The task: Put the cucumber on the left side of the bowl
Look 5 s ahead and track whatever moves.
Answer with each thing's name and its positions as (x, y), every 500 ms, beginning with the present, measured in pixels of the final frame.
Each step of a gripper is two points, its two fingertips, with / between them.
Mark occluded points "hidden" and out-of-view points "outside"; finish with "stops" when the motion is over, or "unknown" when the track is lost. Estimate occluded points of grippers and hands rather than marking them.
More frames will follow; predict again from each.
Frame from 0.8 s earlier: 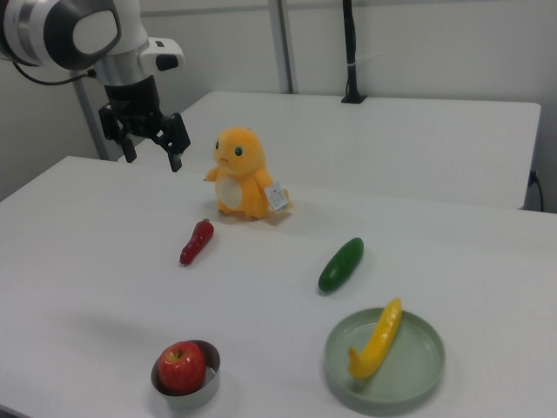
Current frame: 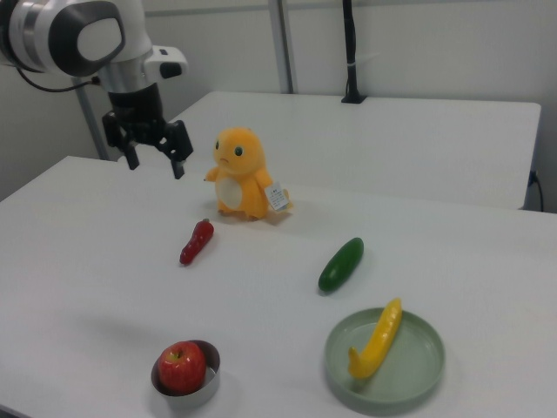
green cucumber: (341, 265) (341, 265) (341, 265) (341, 265) (341, 264) (344, 259) (253, 221) (157, 181) (134, 236) (110, 291) (117, 325)
gripper: (180, 176)/(139, 169) (280, 175)/(238, 168) (345, 237)/(305, 229) (360, 269)/(322, 262) (358, 272)/(329, 267) (355, 267)/(337, 264) (318, 203)/(297, 200) (172, 187)/(148, 183) (87, 250)/(61, 243) (95, 306)/(73, 299) (138, 333)/(118, 329)

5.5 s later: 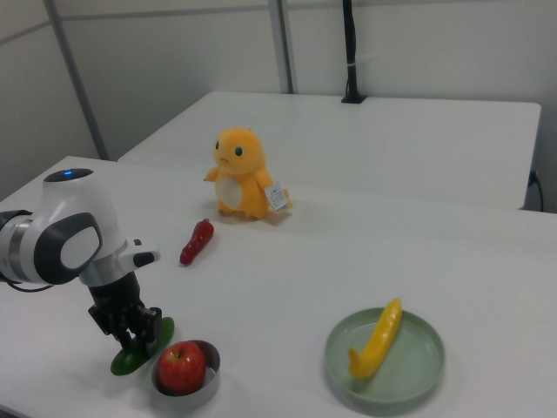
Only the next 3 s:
green cucumber: (143, 347) (142, 351) (142, 355) stops
gripper: (152, 355)/(133, 352) (154, 365)/(135, 362) (155, 372)/(132, 368) (160, 368)/(122, 361) (149, 300)/(113, 291) (118, 200)/(80, 188) (142, 175)/(106, 160)

